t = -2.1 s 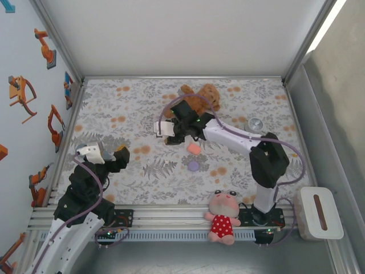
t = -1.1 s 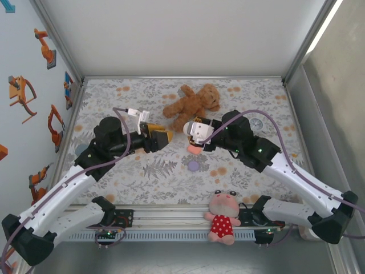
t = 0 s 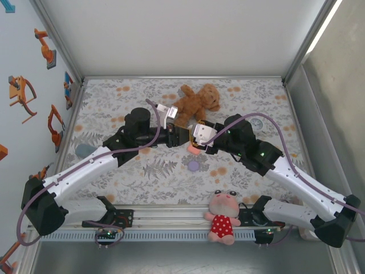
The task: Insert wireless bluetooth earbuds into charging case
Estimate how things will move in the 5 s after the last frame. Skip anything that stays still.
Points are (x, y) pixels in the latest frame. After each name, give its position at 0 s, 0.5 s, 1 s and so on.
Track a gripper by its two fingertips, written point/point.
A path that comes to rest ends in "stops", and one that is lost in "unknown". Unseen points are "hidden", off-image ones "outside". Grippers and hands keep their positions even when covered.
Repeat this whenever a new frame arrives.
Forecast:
white earbud charging case: (193, 130) (192, 129) (189, 128) (174, 129) (170, 131) stops
robot's left gripper: (191, 131)/(195, 134) (192, 133)/(195, 134) (191, 131)/(192, 132) (172, 132)/(174, 135) (167, 132)/(169, 136) (169, 134)/(170, 138) stops
robot's right gripper: (191, 138)/(194, 126) (191, 137)/(195, 126) (188, 141)/(195, 122) (186, 149)/(195, 126) (179, 142)/(185, 119) (173, 133)/(177, 114) (172, 128)/(177, 110) (172, 122)/(177, 105) (172, 120)/(179, 104) (169, 120)/(175, 105) (168, 118)/(174, 103)

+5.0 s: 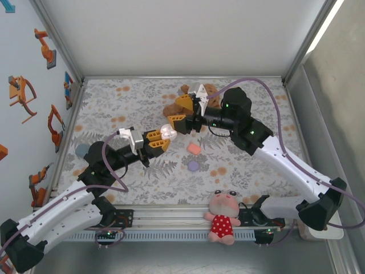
white earbud charging case: (168, 132) (163, 134) (160, 135) (160, 136) (160, 136) (160, 136) (159, 136) (158, 136) (157, 136) stops
robot's left gripper: (167, 136)/(169, 140) (161, 137)/(163, 141) (159, 139)/(161, 143) (159, 139)/(161, 144) (159, 139)/(161, 144) (159, 139)/(161, 144) (159, 139)/(160, 144) (157, 140)/(159, 144) (156, 140)/(157, 144) stops
robot's right gripper: (168, 118)/(174, 102) (180, 108)/(190, 98) (173, 124)/(179, 123) (160, 143)/(164, 144) (150, 156)/(154, 156) (145, 156)/(149, 156) (146, 160)/(149, 160) (146, 159)/(148, 159) (147, 159)/(148, 159) (148, 158)/(149, 158) (157, 134)/(158, 133)

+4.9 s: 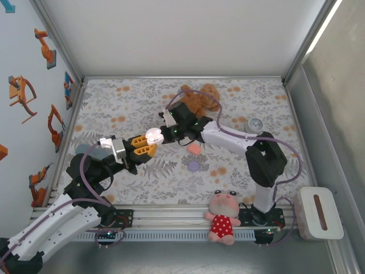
white earbud charging case: (154, 136) (157, 134) (159, 131) (163, 128) (165, 124) (164, 123) (164, 123) stops
white wireless earbud: hidden hidden hidden (176, 100) (167, 110) (164, 116) (162, 120) (162, 121) stops
robot's left gripper: (153, 140)/(155, 144) (156, 139)/(157, 143) (159, 136)/(161, 140) (162, 132)/(164, 136) (165, 128)/(167, 131) stops
robot's right gripper: (154, 139)/(155, 139) (167, 115)/(168, 115) (178, 102)/(179, 102) (177, 102)/(178, 101) (170, 112)/(170, 111) (166, 119)/(167, 118) (164, 122)/(165, 121) (164, 123)/(164, 122) (164, 124)/(165, 123) (165, 125)/(167, 121) (168, 121)/(175, 111)

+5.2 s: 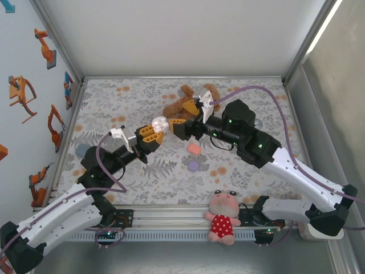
white earbud charging case: (160, 125) (154, 128) (152, 129) (155, 128) (154, 128) (153, 129) (154, 129) (156, 129) (153, 129) stops
white wireless earbud: (161, 123) (155, 127) (152, 127) (155, 127) (155, 127) (153, 127) (155, 127) (156, 127) (154, 128) stops
robot's left gripper: (160, 129)/(162, 132) (153, 132)/(156, 136) (152, 132)/(154, 136) (155, 132)/(156, 136) (154, 132)/(156, 136) (153, 132)/(155, 136) (154, 132)/(156, 136) (155, 133)/(157, 136) (153, 133)/(155, 137) stops
robot's right gripper: (169, 120)/(182, 106) (178, 115)/(195, 109) (171, 136)/(185, 136) (164, 158)/(175, 155) (157, 162)/(168, 157) (161, 166)/(172, 159) (167, 168)/(177, 162) (163, 166)/(173, 160) (160, 162)/(166, 159) (162, 163)/(166, 161) (163, 164)/(166, 163)

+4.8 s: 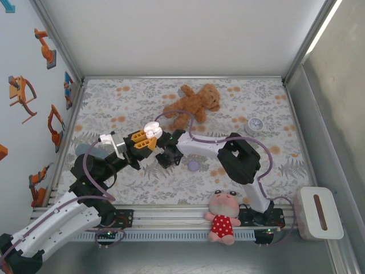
white earbud charging case: (152, 130) (153, 130) (152, 131) (148, 129) (150, 126) (156, 122) (160, 117) stops
white wireless earbud: (153, 128) (153, 128) (152, 129) (149, 128) (150, 125) (156, 120) (160, 116) stops
white wireless earbud: hidden hidden hidden hidden (178, 124) (180, 112) (173, 106) (167, 108) (164, 110) stops
robot's left gripper: (153, 134)/(155, 138) (153, 134)/(155, 138) (152, 134)/(154, 138) (147, 133)/(149, 137) (151, 130)/(153, 133) (154, 125)/(157, 128) (161, 120)/(163, 123) stops
robot's right gripper: (163, 164)/(166, 163) (163, 164)/(165, 163) (165, 163)/(166, 163) (169, 156)/(171, 155) (175, 131)/(176, 130) (182, 114)/(183, 113) (175, 108)/(176, 108) (167, 112)/(168, 111) (164, 113)/(165, 112) stops

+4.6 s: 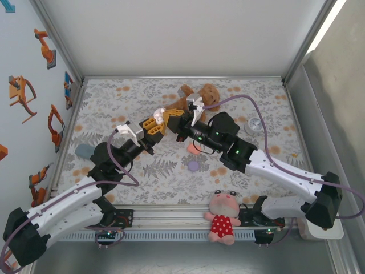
white earbud charging case: (160, 116) (161, 117) (161, 117) (161, 117) (161, 117) (160, 117) (162, 122) (163, 120) (165, 120) (167, 121) (168, 122)
robot's left gripper: (162, 120)/(164, 123) (162, 120)/(164, 123) (162, 120)/(165, 124) (163, 121)/(165, 124) (163, 121)/(165, 124) (162, 121)/(164, 124) (162, 126)/(165, 130) (163, 124)/(165, 127) (166, 125)/(168, 128) (168, 126)/(170, 129) (169, 127)/(171, 130)
robot's right gripper: (164, 114)/(164, 113) (164, 114)/(164, 113) (164, 114)/(164, 114) (165, 116)/(166, 115) (165, 117)/(167, 115) (165, 116)/(174, 108) (182, 110)/(191, 103) (180, 121)/(184, 116) (171, 126)/(175, 122) (168, 124)/(170, 120) (167, 122)/(169, 117)

